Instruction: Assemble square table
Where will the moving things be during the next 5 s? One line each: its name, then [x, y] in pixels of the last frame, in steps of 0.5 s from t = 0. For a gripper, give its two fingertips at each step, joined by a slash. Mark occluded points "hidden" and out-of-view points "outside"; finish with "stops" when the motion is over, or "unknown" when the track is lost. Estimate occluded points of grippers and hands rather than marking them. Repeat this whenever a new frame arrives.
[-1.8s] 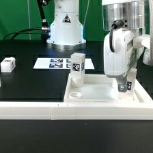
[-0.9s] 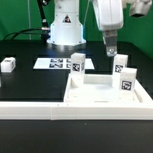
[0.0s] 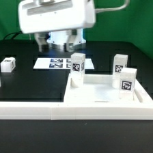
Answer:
gripper: [46, 52]/[66, 51] [37, 53]/[63, 52] outside/[24, 55] outside/[10, 58] outside/[16, 63] outside/[21, 63] [3, 63]/[24, 64] [4, 63]/[25, 64] [3, 63]/[24, 63] outside/[7, 49] outside/[15, 62]

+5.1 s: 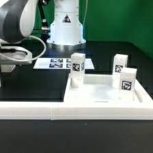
white table leg: [8, 65] [8, 65] [9, 65] [8, 63] [11, 54] [14, 43] [18, 32] [37, 40] [54, 50] [51, 52] [66, 56]
gripper: outside/[16, 64] outside/[17, 66] [1, 66]/[12, 66] [2, 66]/[11, 65] outside/[8, 38] outside/[7, 40] [12, 26]/[24, 25] [9, 31]/[22, 31] [44, 39]/[57, 39] [42, 39]/[56, 40] [61, 41]/[75, 41]

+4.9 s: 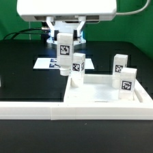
white table leg: [65, 53] [72, 66] [76, 76] [76, 78] [77, 81] [76, 81] stops
white square tabletop: [101, 89] [101, 89] [101, 89] [99, 89] [99, 89] [98, 89] [97, 89] stops
white table leg: [78, 70] [78, 70] [77, 70] [73, 70] [74, 70] [72, 70] [71, 70] stops
white table leg: [120, 71] [120, 71] [119, 71] [114, 70] [115, 70] [114, 70] [112, 70] stops
gripper: [58, 40]/[72, 40] [66, 55]/[80, 55] [69, 63]/[83, 64] [70, 66]/[84, 66] [69, 70]/[83, 70] [68, 71]/[83, 72] [60, 71]/[90, 72] [60, 71]/[91, 72] [59, 63]/[91, 62] [59, 70]/[91, 69] [57, 73]/[88, 72]

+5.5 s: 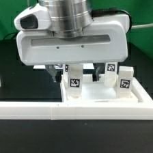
white table leg: [75, 82] [76, 82] [77, 82] [79, 82] [79, 82] [79, 82] [80, 82] [81, 82] [82, 82] [81, 82] [79, 82]
white square tabletop: [97, 89] [98, 89] [100, 89] [103, 90] stops
white table leg: [70, 71] [71, 70] [74, 70] [77, 70] [78, 70] [78, 70] hidden [78, 70] [78, 70] [78, 70] hidden
white table leg: [111, 70] [112, 70] [115, 70] [119, 71] [120, 71] stops
white table leg: [125, 83] [126, 83] [129, 83] [131, 84] stops
gripper: [61, 81]/[92, 80] [69, 81]/[82, 80] [69, 81]/[82, 82] [69, 79]/[77, 83] [70, 77]/[73, 82] [74, 75]/[70, 81] [74, 73]/[82, 83] [72, 76]/[99, 82] [78, 78]/[92, 82] [82, 78]/[89, 82] [87, 80]/[85, 84]

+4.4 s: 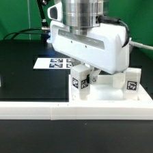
white table leg: [81, 82] [79, 82] [80, 83] [81, 83] [81, 83] [83, 82] [82, 83] [80, 83] [79, 83] stops
gripper: [81, 78]/[90, 82] [86, 79]/[85, 84] [87, 78]/[90, 86] [80, 79]/[100, 86] [70, 80]/[101, 81] [76, 81]/[90, 82] [74, 81]/[84, 84] [74, 81]/[76, 85] [69, 79]/[77, 83] [64, 79]/[88, 82] [62, 80]/[93, 79]

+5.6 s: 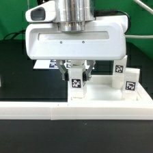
white table leg: [77, 83] [80, 83] [82, 83] [81, 84] [81, 84] [80, 84] [79, 84] [79, 84] [81, 84] stops
gripper: [70, 80]/[83, 80] [70, 79]/[82, 81] [80, 78]/[80, 82] [80, 77]/[79, 84] [72, 79]/[86, 83] [71, 81]/[98, 82] [74, 84]/[96, 85] [77, 84]/[88, 86] [84, 84]/[89, 89] [88, 85]/[87, 92] [79, 78]/[94, 87]

